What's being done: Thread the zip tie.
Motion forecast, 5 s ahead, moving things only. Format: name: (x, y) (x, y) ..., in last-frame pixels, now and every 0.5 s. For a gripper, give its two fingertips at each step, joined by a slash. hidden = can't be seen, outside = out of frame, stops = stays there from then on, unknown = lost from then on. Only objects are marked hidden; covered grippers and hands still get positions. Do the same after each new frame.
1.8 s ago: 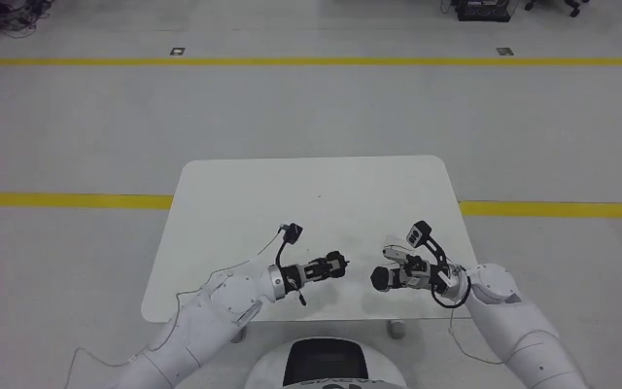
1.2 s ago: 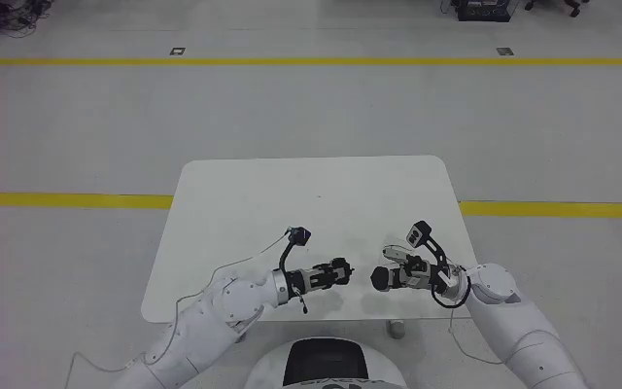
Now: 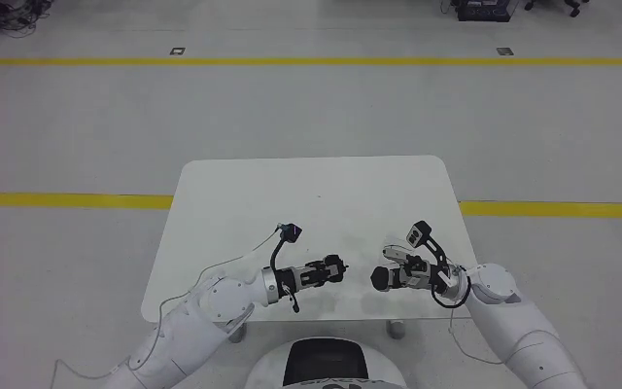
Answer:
robot's right gripper: (386, 250)/(372, 280) (395, 245)/(395, 271) (395, 242)/(404, 265) (385, 231)/(422, 241) (383, 240)/(425, 242) (380, 254)/(423, 246) (376, 255)/(417, 237) (377, 258)/(417, 240) (380, 257)/(415, 243) (385, 257)/(406, 250) (387, 259)/(401, 255)

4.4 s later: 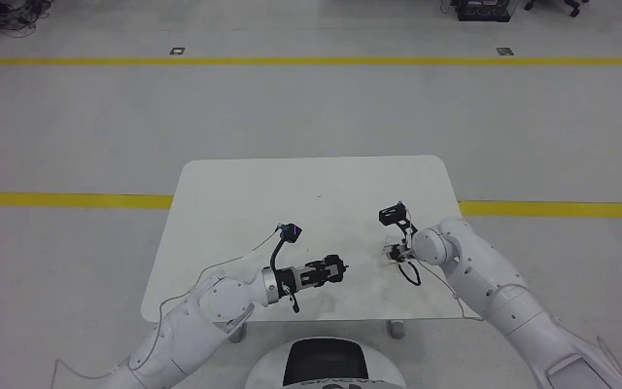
black zip tie: (396, 259) (396, 259) (395, 259) (395, 259) (395, 255) (396, 251) (397, 248) (397, 246) (394, 237) (389, 237) (386, 244)
robot's right gripper: (385, 257)/(407, 249) (387, 259)/(401, 254) (390, 259)/(399, 257) (391, 259)/(398, 257) (392, 259)/(396, 258) (395, 253)/(395, 253) (395, 248)/(395, 247) (393, 246)/(394, 246) (389, 232)/(389, 232) (393, 233)/(393, 233) (385, 242)/(385, 241)

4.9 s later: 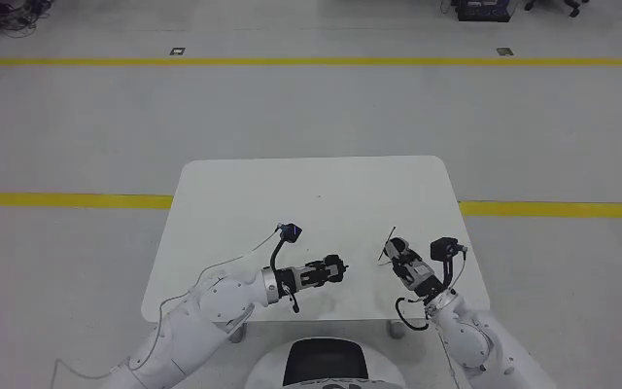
black zip tie: (386, 244) (390, 245) (385, 251) (379, 256) (373, 258) (370, 258) (368, 258) (366, 258) stops
robot's right gripper: (385, 242)/(385, 241) (399, 235)/(399, 235) (380, 256)/(380, 256) (382, 254)/(383, 254) (371, 258)/(371, 258) (372, 255)/(372, 255) (368, 256)/(368, 256) (366, 256)/(366, 256) (367, 256)/(367, 256) (366, 256)/(366, 256) (362, 257)/(362, 257)

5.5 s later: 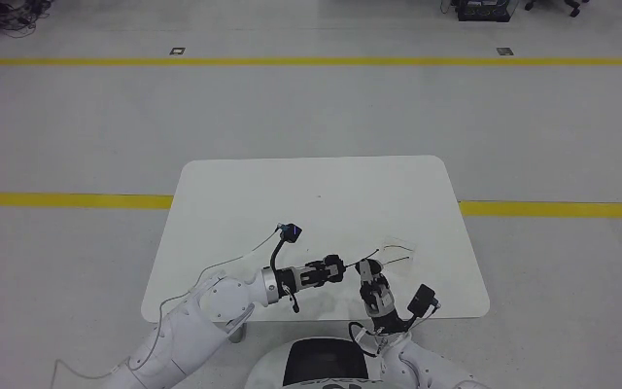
black zip tie: (362, 260) (358, 262) (358, 263) (358, 264) (358, 265) (359, 265) (357, 262) (353, 254) (348, 247) (339, 238) (335, 236)
black zip tie: (341, 266) (341, 266) (341, 266) (341, 266) (341, 266) (341, 266) (339, 264) (335, 259) (332, 254) (325, 247) (321, 245)
robot's left gripper: (344, 266)/(344, 266) (344, 266)/(344, 266) (344, 266)/(344, 266) (344, 266)/(344, 266) (344, 266)/(344, 266) (344, 266)/(344, 266) (344, 266)/(344, 266) (341, 258)/(341, 258) (336, 254)/(336, 253) (328, 244)/(328, 244) (323, 242)/(323, 242)
robot's right gripper: (363, 259)/(363, 258) (358, 261)/(359, 261) (359, 262)/(359, 262) (353, 264)/(354, 263) (353, 269)/(363, 259) (356, 295)/(379, 268) (356, 295)/(379, 268) (365, 294)/(384, 268) (371, 292)/(384, 269) (363, 282)/(377, 265) (357, 272)/(371, 266)

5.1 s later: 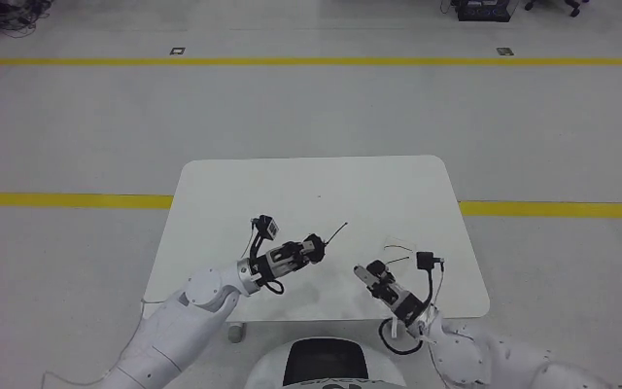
black zip tie: (334, 235) (336, 237) (338, 237) (342, 237) (345, 236) (353, 233) (351, 229) (354, 229) (356, 230) stops
black zip tie: (320, 245) (320, 246) (324, 247) (328, 248) (333, 248) (342, 245) (342, 242) (346, 243) stops
robot's left gripper: (323, 242)/(323, 242) (322, 244)/(322, 244) (325, 243)/(325, 243) (328, 245)/(328, 245) (336, 245)/(336, 245) (344, 242)/(343, 241) (344, 241)/(344, 240) (348, 239)/(347, 239) (353, 244)/(353, 244) stops
robot's right gripper: (356, 269)/(369, 267) (378, 245)/(377, 266) (375, 247)/(371, 269) (388, 244)/(360, 276) (388, 238)/(357, 271) (388, 233)/(353, 267) (397, 227)/(352, 263) (397, 226)/(348, 263) (397, 224)/(347, 264) (380, 229)/(350, 254) (374, 233)/(352, 251)

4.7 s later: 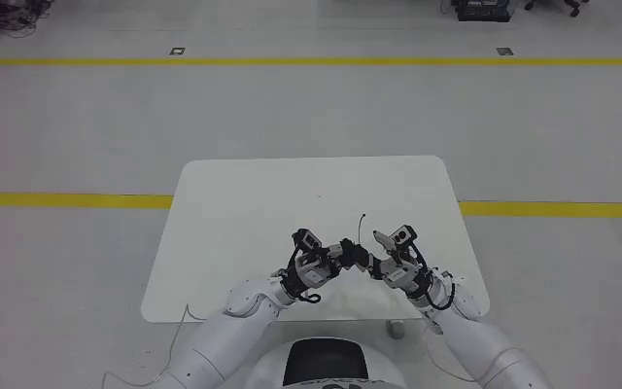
robot's right gripper: (378, 231)/(351, 253) (371, 234)/(353, 250) (366, 238)/(357, 246) (363, 241)/(359, 244) (363, 243)/(357, 247) (360, 245)/(360, 245) (364, 241)/(364, 242) (370, 238)/(369, 239) (373, 237)/(372, 237) stops

